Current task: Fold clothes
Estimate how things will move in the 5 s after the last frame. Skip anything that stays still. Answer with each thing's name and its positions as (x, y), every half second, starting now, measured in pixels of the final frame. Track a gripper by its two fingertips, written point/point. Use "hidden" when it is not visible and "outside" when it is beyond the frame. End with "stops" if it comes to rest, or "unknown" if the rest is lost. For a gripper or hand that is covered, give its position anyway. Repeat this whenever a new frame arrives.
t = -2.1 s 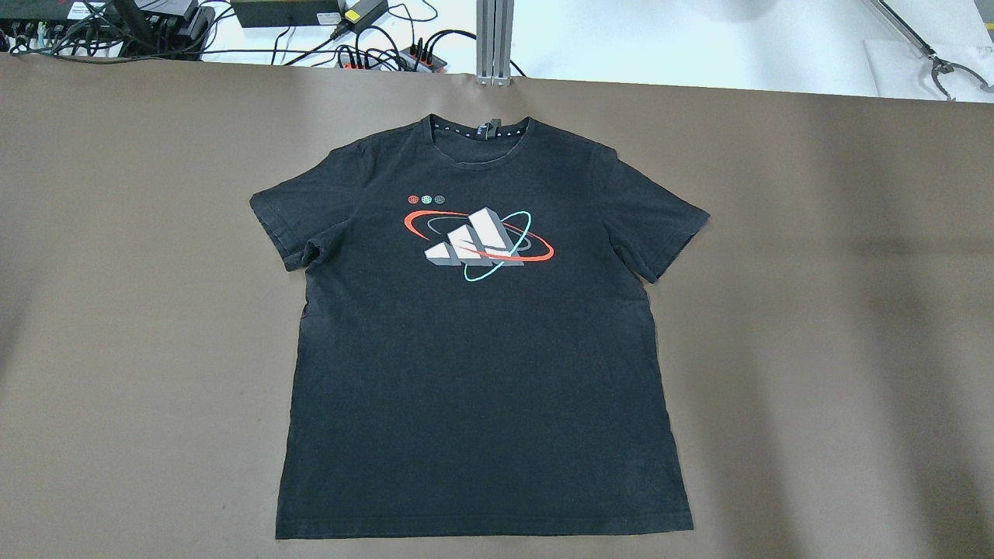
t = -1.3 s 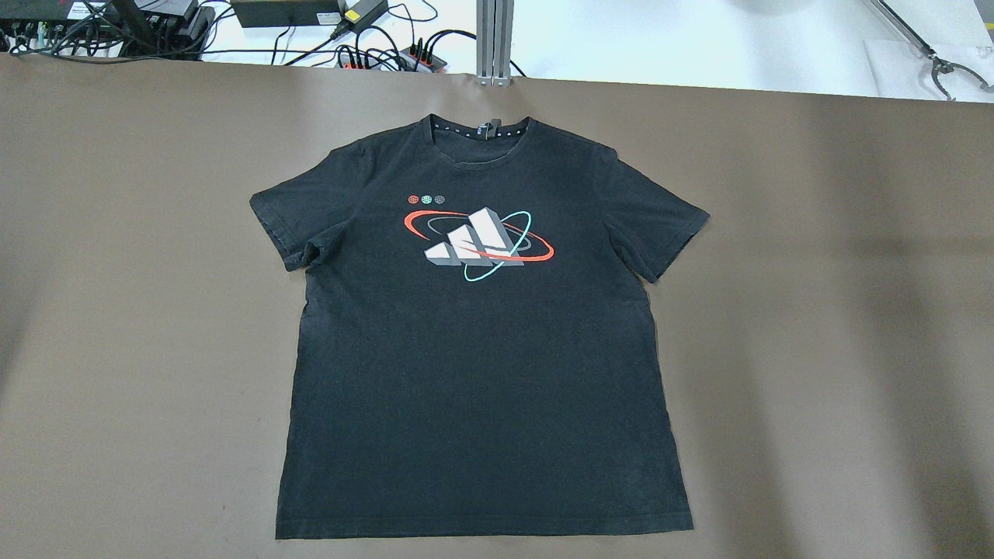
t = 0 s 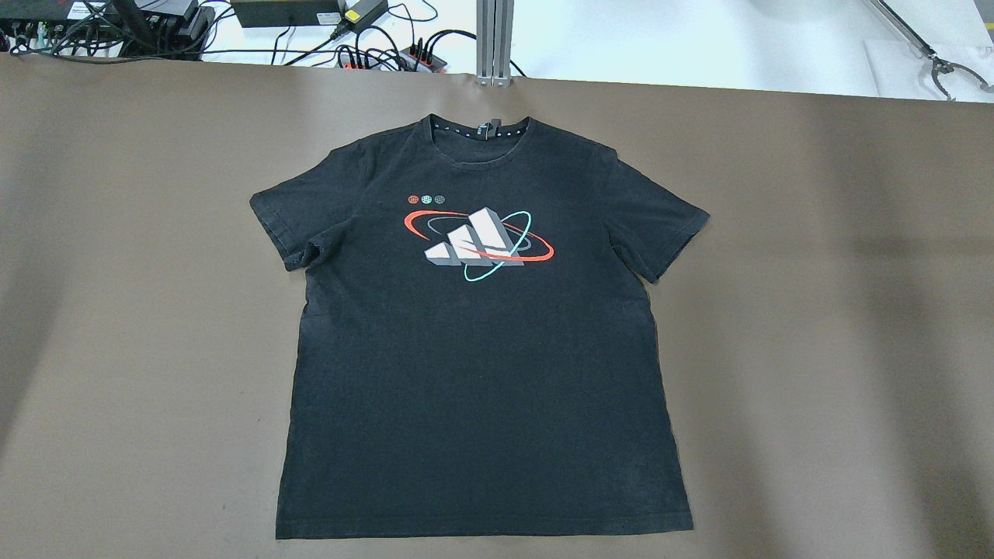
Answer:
robot's left gripper: outside outside outside (18, 51)/(70, 82) (152, 110)/(193, 131) (212, 162)/(251, 176) (230, 187)/(265, 200) (251, 198)/(273, 206) (258, 201)/(269, 205) (256, 201)/(261, 203) (261, 190)/(263, 190)
robot's right gripper: outside outside outside (891, 189)/(950, 163) (823, 195)/(876, 174) (795, 202)/(845, 181) (792, 203)/(841, 183) stops

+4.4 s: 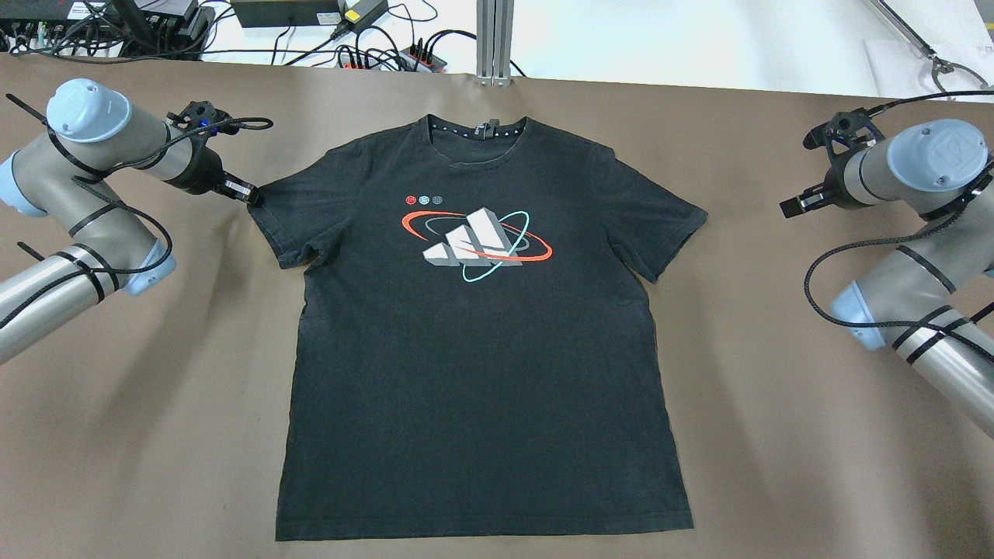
robot's left gripper: (257, 202)/(262, 204) (259, 194)/(260, 195) (286, 170)/(287, 171) (344, 151)/(345, 151) (422, 182)/(423, 182) (437, 215)/(438, 215) (436, 213)/(461, 214) (431, 206)/(477, 207) stops
robot's right gripper: (790, 206)/(839, 186) (789, 207)/(838, 186) (789, 206)/(837, 186) (781, 210)/(829, 190) (778, 213)/(826, 194) (777, 214)/(826, 194) (774, 211)/(822, 192) (730, 194)/(779, 184) (684, 200)/(730, 199) (681, 207)/(721, 207) (683, 209)/(713, 210)

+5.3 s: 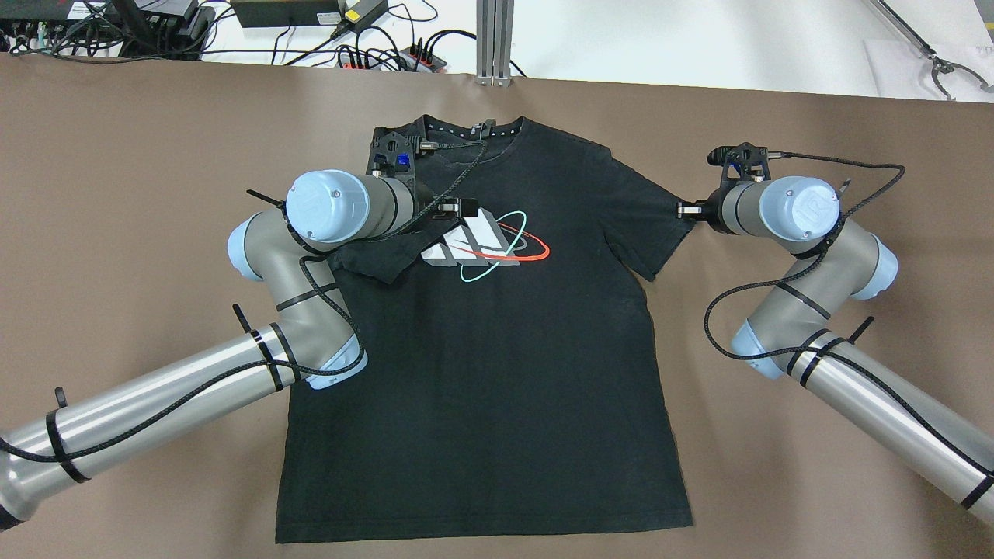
robot's left gripper: (427, 208)/(473, 208) (426, 208)/(472, 209) (405, 179)/(451, 178) (379, 161)/(424, 160) (374, 163)/(419, 162) (374, 164)/(419, 163) (371, 159)/(417, 158) (363, 160)/(409, 159) (317, 199)/(360, 186) (271, 302)/(312, 281) (268, 444)/(311, 423)
robot's right gripper: (682, 211)/(705, 212) (684, 205)/(684, 205) (646, 173)/(647, 174) (563, 169)/(564, 169) (543, 196)/(544, 196) (530, 181)/(531, 181) (526, 180)/(530, 181) (521, 197)/(567, 196) (562, 249)/(615, 260) (592, 320)/(643, 348) (605, 397)/(653, 427)

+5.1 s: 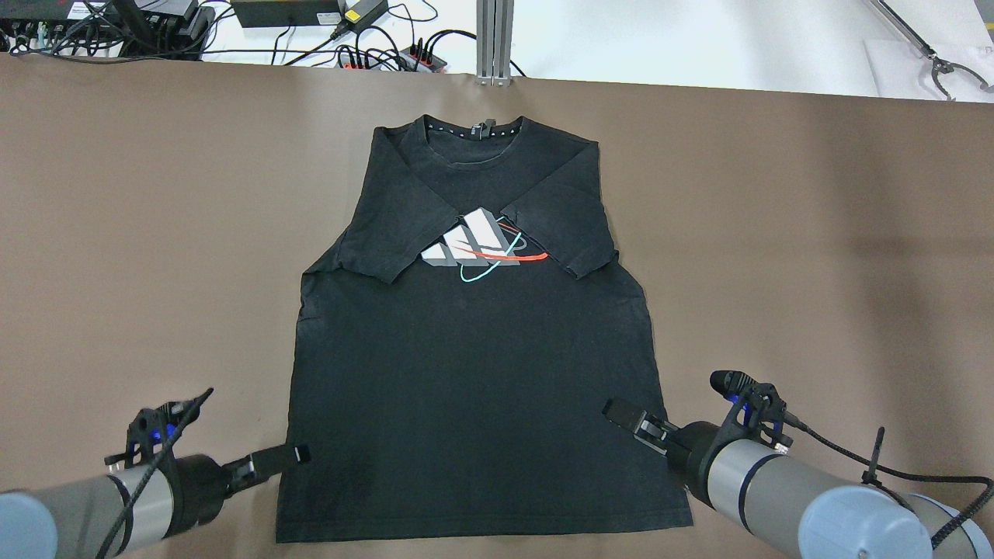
robot's left gripper: (265, 473)/(310, 452) outside/(298, 542) outside/(303, 546) (268, 543)/(313, 525) (286, 535)/(313, 525) (284, 532)/(302, 525) (285, 531)/(298, 526) (291, 530)/(292, 529) stops
robot's right gripper: (608, 406)/(654, 435) (614, 418)/(658, 446) (613, 418)/(657, 447) (614, 418)/(658, 446) (614, 419)/(659, 447) (615, 419)/(659, 447) (615, 420)/(660, 448) (633, 430)/(679, 457) (664, 472)/(711, 494) (663, 488)/(705, 506) (667, 498)/(697, 510)

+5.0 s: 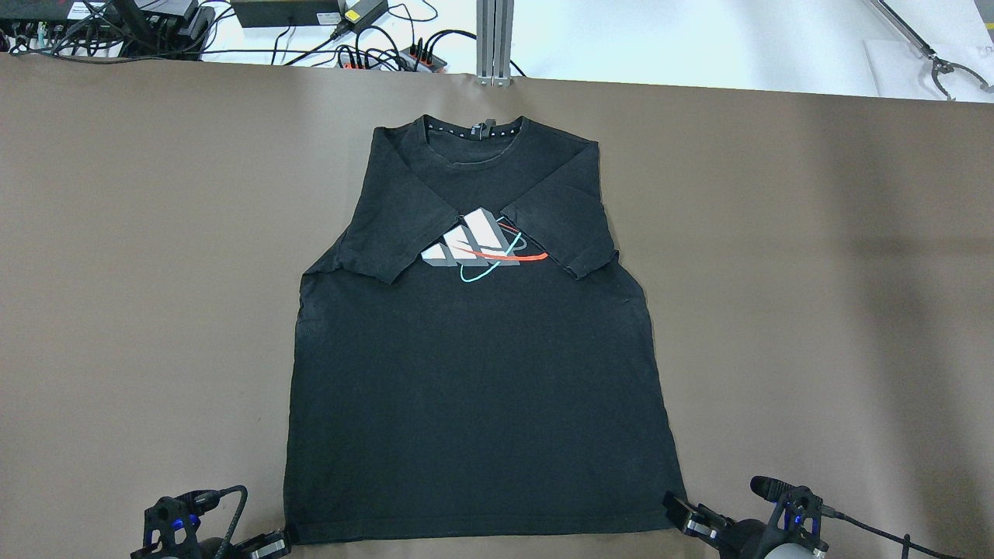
black printed T-shirt: (478, 346) (478, 346) (479, 345) (480, 333) (481, 321) (481, 309) (481, 348) (480, 392) (479, 408) (481, 376) (476, 353)
robot's left gripper: (296, 532)/(297, 531) (297, 532)/(299, 532) (298, 533)/(299, 532) (298, 530)/(300, 529) (293, 490)/(295, 489) (276, 382)/(278, 381) (293, 412)/(295, 412) outside (311, 438)/(313, 437) (320, 331)/(322, 330) (286, 267)/(288, 266)
robot's right gripper: (667, 497)/(697, 510) (668, 507)/(696, 518) (671, 512)/(689, 518) (676, 514)/(680, 515) (659, 502)/(660, 502) (663, 425)/(665, 425) (687, 457)/(688, 457) outside (685, 522)/(687, 522) (682, 382)/(684, 382) (695, 326)/(697, 326)

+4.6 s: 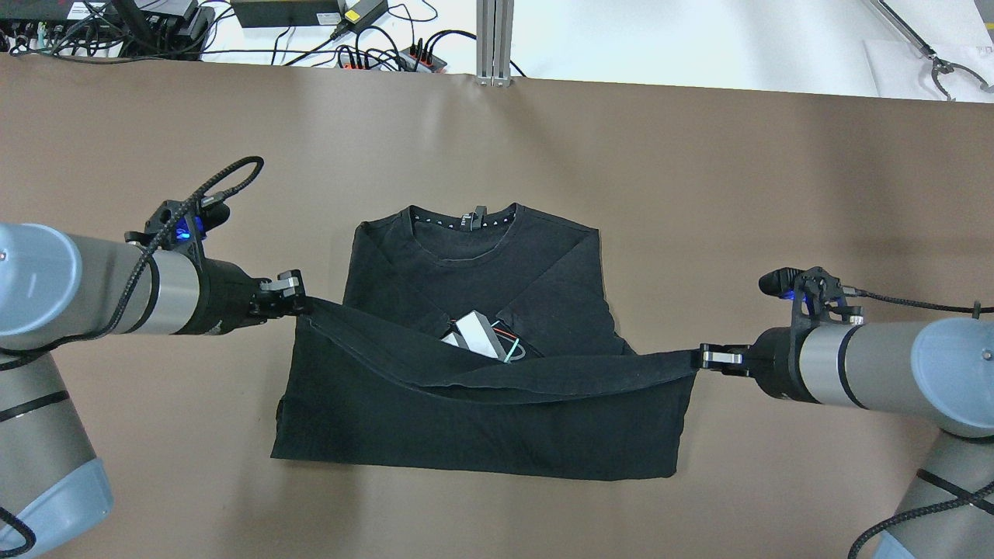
black printed T-shirt: (481, 368) (474, 347) (467, 326) (462, 310) (458, 302) (458, 301) (458, 301) (455, 300) (447, 297) (438, 294) (427, 268)
robot's left gripper: (311, 310)/(312, 309) (282, 256)/(283, 255) (298, 200)/(300, 199) (306, 175)/(308, 174) (288, 178)/(316, 171) (241, 227)/(288, 221) (233, 307)/(275, 308) (254, 340)/(293, 343) (275, 346)/(288, 347) (257, 311)/(259, 311) (263, 208)/(265, 208)
robot's right gripper: (692, 361)/(694, 361) (692, 314)/(694, 314) (664, 270)/(666, 270) (658, 246)/(661, 247) (627, 230)/(658, 238) (610, 243)/(663, 256) (597, 259)/(650, 270) stops

